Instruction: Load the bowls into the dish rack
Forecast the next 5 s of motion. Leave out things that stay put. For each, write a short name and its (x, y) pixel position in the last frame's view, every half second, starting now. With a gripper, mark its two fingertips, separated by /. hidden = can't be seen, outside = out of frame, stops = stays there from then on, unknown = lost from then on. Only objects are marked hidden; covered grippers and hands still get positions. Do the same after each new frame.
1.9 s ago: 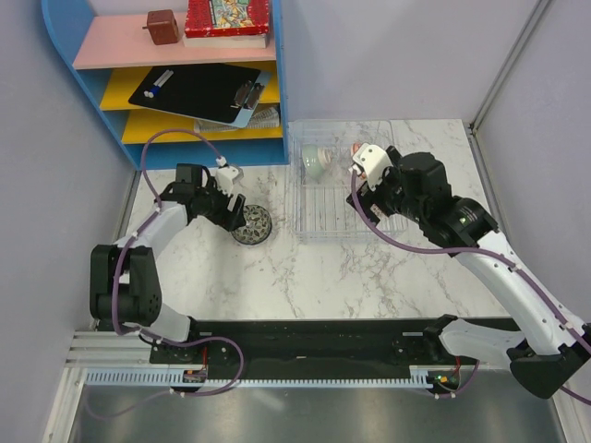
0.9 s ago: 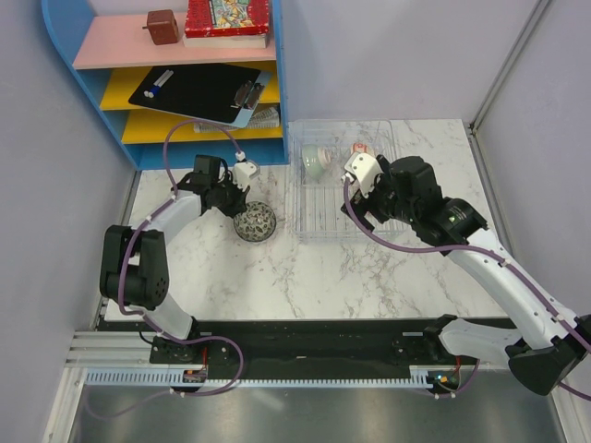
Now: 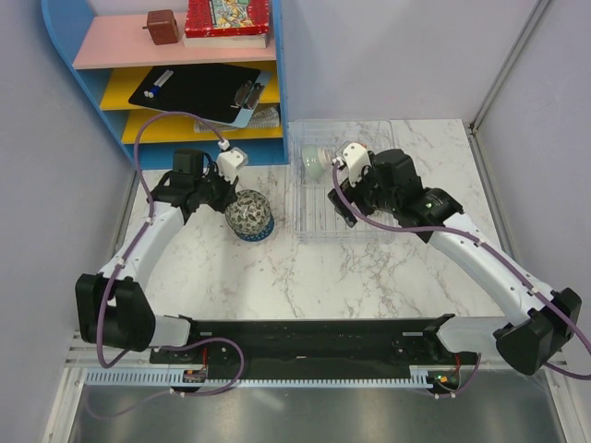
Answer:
pink bowl with black floral interior: (248, 211) (268, 198) (291, 207) (299, 208) (300, 208) (301, 211) (309, 206) (330, 191) hidden hidden hidden
robot's left gripper: (237, 197)/(237, 197) (260, 181)/(260, 181) (286, 189)/(286, 189) (296, 189)/(296, 189) (297, 189)/(297, 189) (296, 184)/(300, 192) (267, 164)/(282, 185) (209, 193)/(231, 203) (200, 206)/(223, 215) stops
robot's right gripper: (336, 208)/(359, 183) (314, 196)/(329, 185) (308, 205)/(315, 201) (308, 209)/(313, 207) (310, 210)/(312, 210) (310, 211)/(312, 211) (313, 205)/(318, 206) (332, 191)/(346, 187) (335, 198)/(353, 187) (326, 201)/(340, 184) (323, 203)/(331, 183)

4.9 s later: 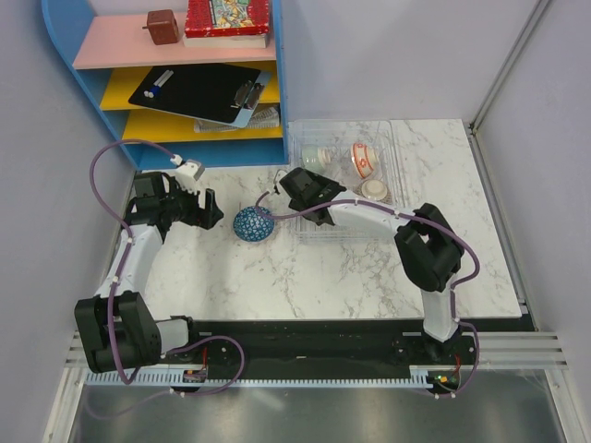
pink bowl with black floral interior: hidden hidden hidden hidden hidden (329, 204) (332, 201) (328, 200) (318, 200) stops
robot's left gripper: (199, 205)/(222, 214) (199, 205)/(222, 214) (199, 204)/(222, 213) (198, 204)/(222, 213) (198, 203)/(221, 212) (198, 203)/(221, 212) (198, 203)/(222, 213) (199, 203)/(222, 213) (201, 205)/(224, 215) (206, 212)/(227, 221) (219, 218)/(238, 229)
robot's right gripper: (324, 203)/(332, 184) (318, 196)/(324, 177) (321, 197)/(329, 178) (331, 198)/(340, 179) (334, 211)/(347, 185) (329, 211)/(344, 186) (350, 186)/(370, 163) (345, 191)/(366, 170) (329, 195)/(350, 174) (335, 191)/(357, 168) (402, 195)/(438, 169)

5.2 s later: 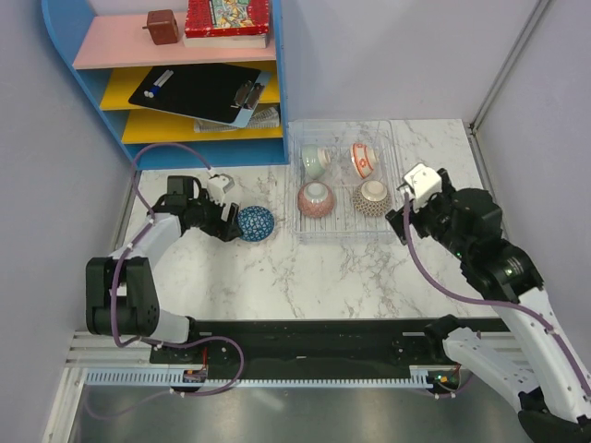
red-and-white bowl with blue patterned interior: (253, 223) (253, 223) (255, 229) (267, 211) (288, 214) (298, 210) (302, 213) (302, 211) (302, 213) (306, 212) (321, 203)
robot's left gripper: (223, 221)/(242, 232) (231, 217)/(248, 228) (247, 223)/(247, 223) (251, 198)/(251, 198) (285, 196)/(285, 196) (295, 193)/(295, 193) (300, 196)/(300, 196) (300, 193)/(300, 193) (300, 187)/(306, 199) (293, 176)/(307, 204) (238, 162)/(260, 183)
robot's right gripper: (389, 214)/(419, 187) (379, 230)/(406, 204) (374, 232)/(399, 206) (354, 214)/(377, 187) (322, 215)/(329, 198) (316, 215)/(321, 204) (314, 212)/(317, 205) (315, 209)/(318, 204) (313, 208)/(317, 204) (313, 207)/(321, 203) (327, 199)/(343, 194)

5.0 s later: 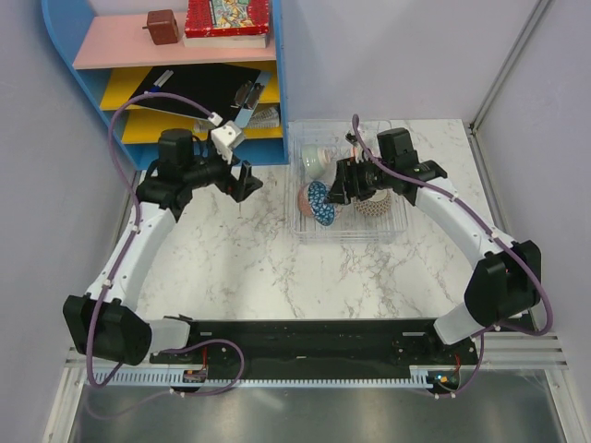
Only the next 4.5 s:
red-and-white bowl with blue patterned interior: (321, 203) hidden hidden (358, 203) (354, 203) (350, 211) (347, 225) stops
robot's left gripper: (241, 161)/(262, 182) (203, 183)/(228, 196) (190, 197)/(216, 206) (188, 196)/(215, 206) (188, 198)/(215, 207) (188, 197)/(215, 206) (187, 197)/(214, 206) (191, 198)/(217, 208) (189, 190)/(216, 205) unknown
robot's right gripper: (325, 200)/(341, 194) (348, 186)/(368, 176) (351, 202)/(366, 182) (350, 217)/(356, 195) (340, 215)/(348, 193) (340, 223)/(348, 197) (336, 228)/(345, 199) (340, 189)/(363, 161) (393, 187)/(428, 158) unknown

